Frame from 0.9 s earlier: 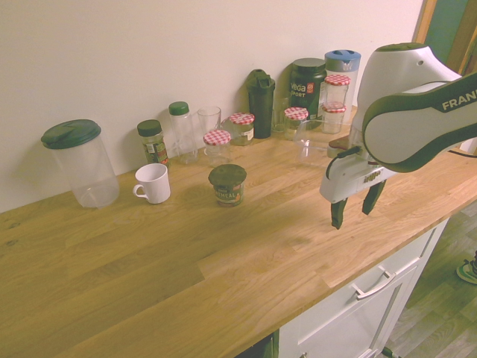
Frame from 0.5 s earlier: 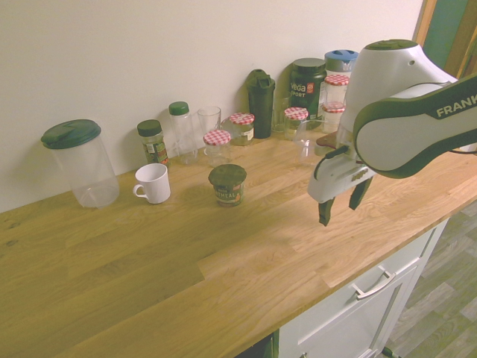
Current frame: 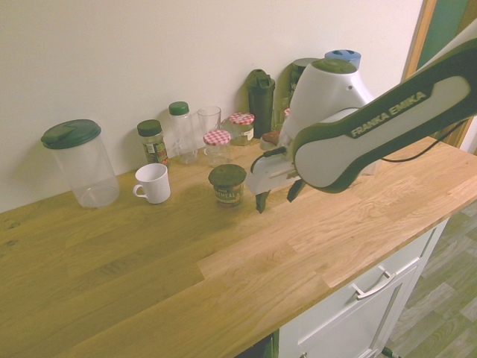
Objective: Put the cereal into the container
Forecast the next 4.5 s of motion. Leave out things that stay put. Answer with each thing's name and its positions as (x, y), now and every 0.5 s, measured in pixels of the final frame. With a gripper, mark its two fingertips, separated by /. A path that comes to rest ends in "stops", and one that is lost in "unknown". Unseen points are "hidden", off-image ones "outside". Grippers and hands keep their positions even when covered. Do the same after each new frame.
green oatmeal cup: (228, 184) (228, 184) (227, 184) (225, 184) (224, 184) (251, 138) (307, 111) (331, 121) (330, 131) (332, 139)
robot gripper: (261, 213)/(289, 201) (233, 210)/(260, 198) (219, 203)/(246, 189) (214, 199)/(242, 185) (214, 198)/(240, 185) (239, 150)/(265, 139) (293, 121)/(318, 112) (318, 130)/(341, 122) (318, 140)/(340, 132) (321, 146)/(344, 139)

